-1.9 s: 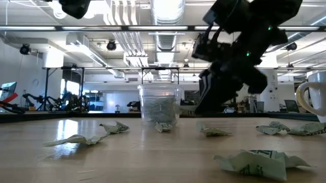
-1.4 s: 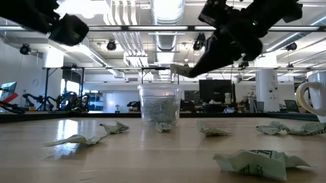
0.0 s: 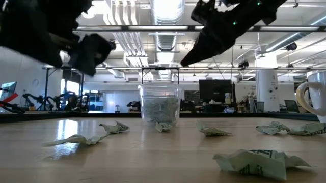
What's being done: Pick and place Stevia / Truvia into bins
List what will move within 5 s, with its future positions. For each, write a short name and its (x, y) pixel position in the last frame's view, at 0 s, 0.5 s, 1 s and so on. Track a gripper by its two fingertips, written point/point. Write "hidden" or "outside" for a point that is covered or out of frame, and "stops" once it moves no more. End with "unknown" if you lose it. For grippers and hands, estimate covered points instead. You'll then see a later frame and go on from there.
crumpled green sweetener packet: (115, 128) (115, 128) (115, 128) (115, 128) (113, 124) (129, 86) (152, 71) (156, 81) (155, 95) stops
robot's left gripper: (92, 74)/(66, 67) (121, 101)/(104, 105) (123, 115)/(109, 120) (121, 123)/(108, 127) (115, 124)/(110, 126) (125, 86)/(123, 86) (154, 66)/(154, 66) (156, 70)/(155, 71) (154, 65)/(153, 68) (122, 39)/(116, 37) (110, 27)/(104, 23)
robot's right gripper: (182, 64)/(182, 65) (203, 64)/(202, 65) (201, 64)/(201, 65) (201, 64)/(201, 65) (201, 65)/(201, 65) (202, 65)/(201, 66) (203, 68)/(203, 69) (211, 75)/(210, 76) (214, 83)/(213, 85) (197, 78)/(195, 81) (207, 122)/(202, 124)

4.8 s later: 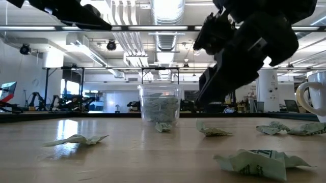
crumpled green sweetener packet: (212, 130) (212, 130) (212, 130) (211, 129) (204, 117) (190, 108) (176, 99) (165, 93) stops
robot's left gripper: (111, 28)/(104, 24) (112, 33)/(105, 30) (113, 34)/(106, 31) (113, 34)/(106, 31) (113, 34)/(106, 31) (107, 46)/(100, 42) (104, 66)/(98, 62) (101, 75)/(93, 72) (98, 70)/(73, 67) (97, 100)/(55, 99) (96, 133)/(51, 139)
robot's right gripper: (200, 102)/(196, 105) (213, 125)/(205, 129) (211, 130)/(204, 132) (208, 132)/(206, 132) (198, 117)/(198, 117) (175, 63)/(175, 63) (169, 73)/(169, 73) (167, 75)/(168, 74) (175, 67)/(174, 66) (182, 63)/(180, 62) (184, 66)/(182, 65)

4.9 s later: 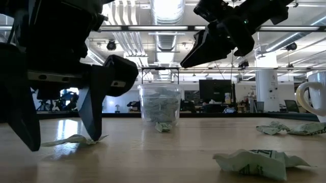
long crumpled green sweetener packet: (76, 140) (81, 139) (86, 138) (112, 103) (137, 67) (156, 60) (162, 77) (162, 87) (162, 91) stops
crumpled green sweetener packet: (273, 128) (273, 128) (273, 128) (273, 128) (273, 128) (273, 128) (273, 128) (273, 128) (273, 128) (273, 128) (256, 116)
robot's left gripper: (95, 131)/(49, 137) (92, 136)/(64, 141) (86, 135)/(84, 135) (117, 82)/(117, 82) (141, 26)/(141, 26) (160, 56)/(160, 56) (163, 69)/(162, 69) (162, 64)/(156, 63) (120, 59)/(108, 54) (95, 46)/(78, 40) (92, 40)/(75, 33)
robot's right gripper: (184, 66)/(182, 65) (184, 67)/(183, 66) (185, 68)/(184, 68) (185, 69)/(184, 68) (193, 71)/(192, 72) (209, 75)/(208, 76) (211, 73)/(210, 74) (215, 75)/(213, 77) (250, 94)/(246, 95) (263, 111)/(260, 112) (263, 136)/(259, 135)

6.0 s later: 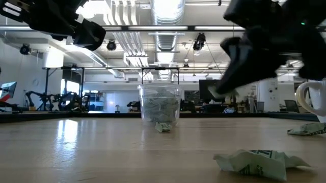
crumpled green sweetener packet: (222, 93) (179, 67) (165, 74) (164, 91) stops
crumpled green sweetener packet: hidden hidden hidden hidden hidden hidden hidden hidden (41, 95) (86, 89) (134, 76)
robot's left gripper: (92, 41)/(76, 34) (83, 67)/(70, 59) (77, 78)/(64, 69) (78, 77)/(66, 68) (58, 79)/(38, 70) (7, 96)/outside outside outside outside (90, 89)/(89, 89) (136, 77)/(136, 77)
robot's right gripper: (216, 90)/(216, 90) (175, 68)/(175, 68) (164, 69)/(164, 69) (165, 71)/(164, 70) (171, 68)/(169, 68) (188, 63)/(183, 64) (189, 66)/(185, 66) (192, 69)/(188, 69) (192, 70)/(189, 70) (199, 76)/(197, 78) (213, 78)/(210, 80)

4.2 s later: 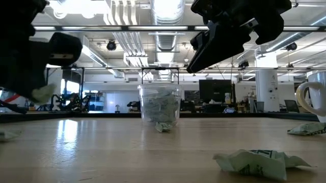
crumpled green sweetener packet: (41, 95) (115, 85) (146, 70) (156, 85) (159, 89) stops
robot's left gripper: (46, 95)/(44, 96) (114, 85)/(114, 86) (145, 70)/(145, 70) (156, 80)/(156, 80) (158, 64)/(154, 67) (118, 14)/(108, 10) outside outside stops
robot's right gripper: (192, 70)/(189, 71) (204, 79)/(202, 80) (214, 77)/(211, 79) (214, 79)/(212, 81) (212, 84)/(209, 86) (191, 58)/(187, 59) (156, 89)/(155, 88) (157, 98)/(157, 98) (155, 107)/(156, 107) (167, 119)/(167, 118) (169, 121)/(169, 120)

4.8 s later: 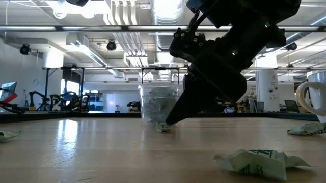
crumpled green sweetener packet: (164, 127) (164, 125) (183, 126) (221, 129) (222, 128) (222, 128) (218, 124) (193, 104) (169, 85) (160, 79) (160, 84)
robot's left gripper: outside outside outside outside outside outside outside outside outside outside (81, 20)/(66, 13)
robot's right gripper: (168, 120)/(169, 119) (170, 122)/(171, 121) (184, 131)/(183, 130) (229, 113)/(229, 112) (221, 116)/(219, 114) (223, 125)/(222, 120) (227, 128)/(226, 126) (209, 109)/(208, 109) (169, 68)/(169, 68) (163, 84)/(163, 84) (167, 76)/(169, 75)

